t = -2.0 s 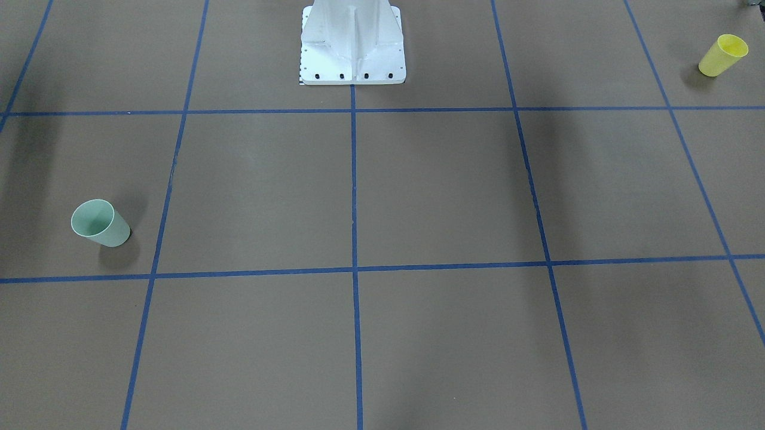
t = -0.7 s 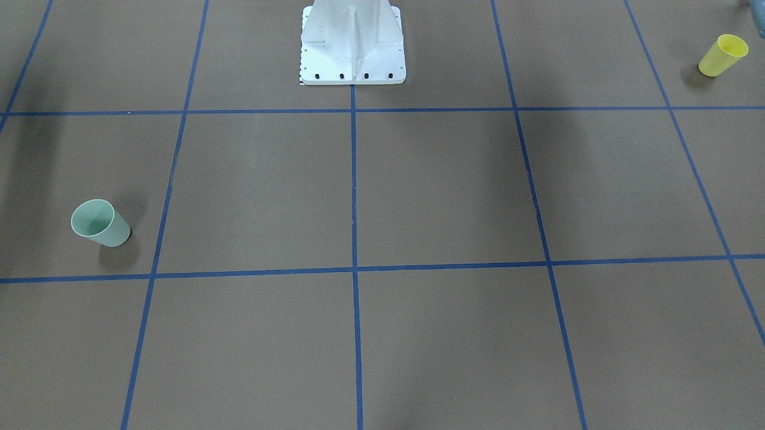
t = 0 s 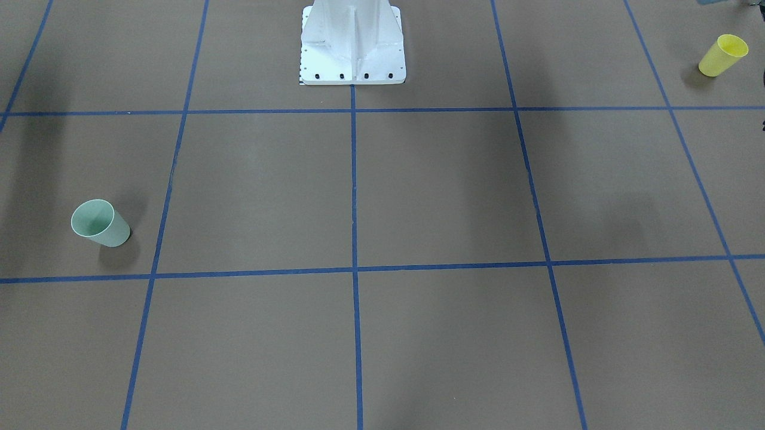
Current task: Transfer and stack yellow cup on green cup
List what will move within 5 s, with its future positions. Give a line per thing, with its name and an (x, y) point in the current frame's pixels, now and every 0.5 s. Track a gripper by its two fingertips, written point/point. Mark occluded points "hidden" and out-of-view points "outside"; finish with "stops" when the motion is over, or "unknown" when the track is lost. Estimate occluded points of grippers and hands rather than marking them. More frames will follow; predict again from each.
robot's left gripper: outside outside outside (762, 53)/outside (750, 52)/(763, 86) (742, 47)/(760, 79) (720, 50)/(740, 79) (709, 60)/(731, 88) (717, 54)/(740, 80) (720, 51)/(744, 76) (719, 51)/(744, 75)

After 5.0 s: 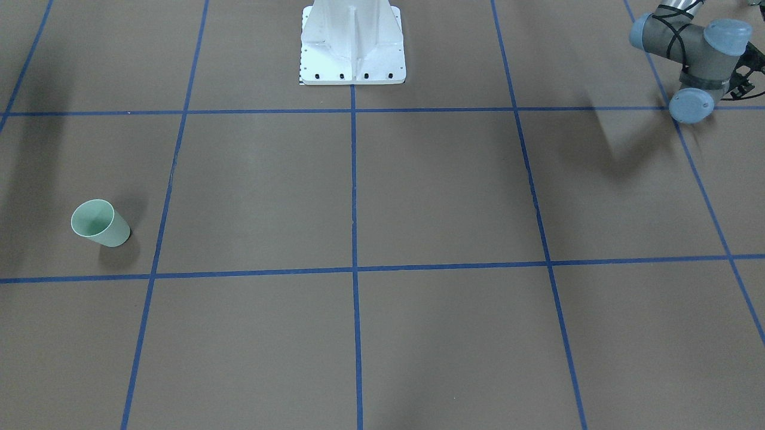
robot's left gripper: (719, 51)/(744, 75) (719, 51)/(745, 74) (714, 51)/(740, 73) (715, 48)/(742, 70) (717, 47)/(743, 68) (712, 46)/(738, 67) (712, 44)/(738, 64) (713, 42)/(739, 62) (720, 41)/(740, 56) (735, 28)/(753, 44) (760, 21)/outside

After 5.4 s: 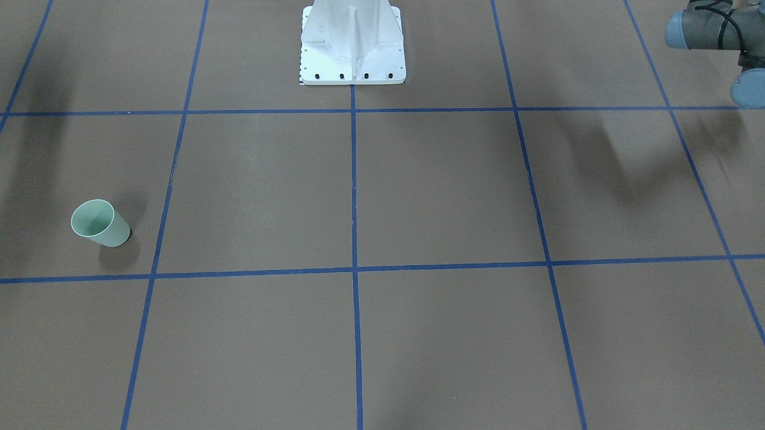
yellow cup: hidden hidden hidden hidden hidden (608, 285) (499, 263) (422, 215) (369, 178) (356, 160) (353, 147)
robot's left gripper: outside outside outside outside (762, 282)/(737, 301) (617, 290)/(585, 297) (497, 273)/(459, 266) (415, 231)/(382, 209) (374, 192)/(349, 164) (361, 176)/(339, 146) (356, 161)/(336, 132)
robot's right gripper: outside outside outside outside outside outside outside (24, 164)/outside (107, 177)/(65, 201) (201, 185)/(157, 209) (258, 165)/(218, 192)

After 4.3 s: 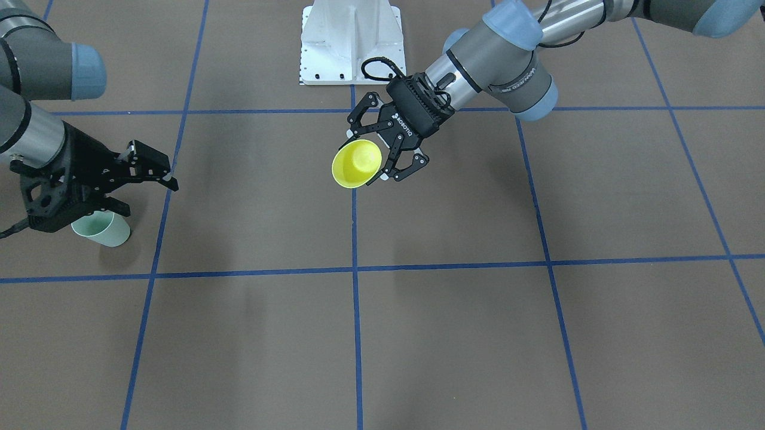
yellow cup: (357, 164) (354, 151) (351, 138) (339, 130) (326, 124) (318, 120) (317, 121) stops
robot's left gripper: (367, 182)/(344, 153) (352, 163)/(332, 133) (358, 157)/(340, 128) (336, 141)/(319, 112) (325, 140)/(310, 111) (320, 140)/(304, 110) stops
robot's right gripper: (174, 187)/(130, 211) (247, 170)/(206, 196) (268, 161)/(229, 187) (295, 150)/(257, 175) (306, 136)/(273, 158) (318, 124)/(288, 144) (310, 125)/(282, 143) (306, 126)/(282, 142) (307, 127)/(286, 140) (303, 130)/(292, 137) (301, 131)/(294, 136)

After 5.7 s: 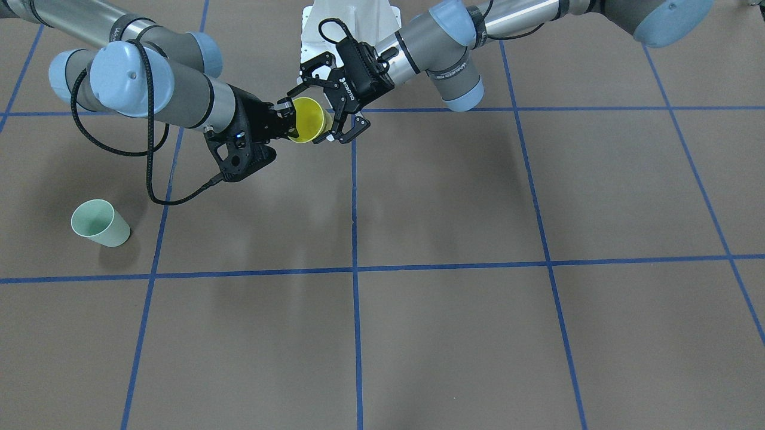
yellow cup: (308, 121) (296, 132) (283, 144) (253, 173) (190, 206) (110, 228) (72, 226) (68, 216) (75, 207) (81, 204) (84, 203)
robot's left gripper: (313, 140)/(291, 98) (314, 143)/(291, 101) (317, 147)/(292, 105) (335, 163)/(307, 121) (376, 204)/(340, 167) (431, 248)/(386, 221) (475, 260)/(424, 241) (496, 264)/(444, 248) (509, 270)/(456, 253) stops
robot's right gripper: (296, 134)/(294, 135) (289, 136)/(287, 137) (274, 145)/(272, 146) (244, 182)/(242, 183) (176, 217)/(174, 217) (82, 237)/(80, 238) (42, 235)/(40, 236) (44, 226)/(42, 227) (56, 213)/(54, 214) (58, 211)/(56, 212) (65, 210)/(62, 211)

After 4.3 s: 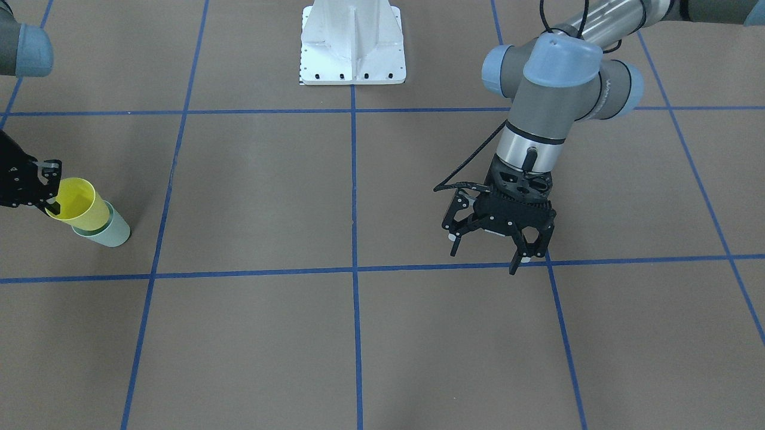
yellow cup: (80, 204) (83, 204) (86, 203) (88, 207) (90, 210) (92, 213) stops
robot's left gripper: (509, 270)/(456, 253) (509, 270)/(456, 253) (509, 271)/(456, 254) (509, 270)/(456, 254) (509, 270)/(456, 254) (510, 271)/(456, 254) (545, 278)/(490, 259) (686, 290)/(620, 268) outside outside outside
robot's right gripper: (59, 212)/(56, 212) (61, 210)/(59, 211) (66, 210)/(64, 211) (64, 212)/(62, 212) (64, 212)/(62, 213) (78, 206)/(43, 217) (66, 204)/(11, 218) (39, 209)/outside outside outside outside

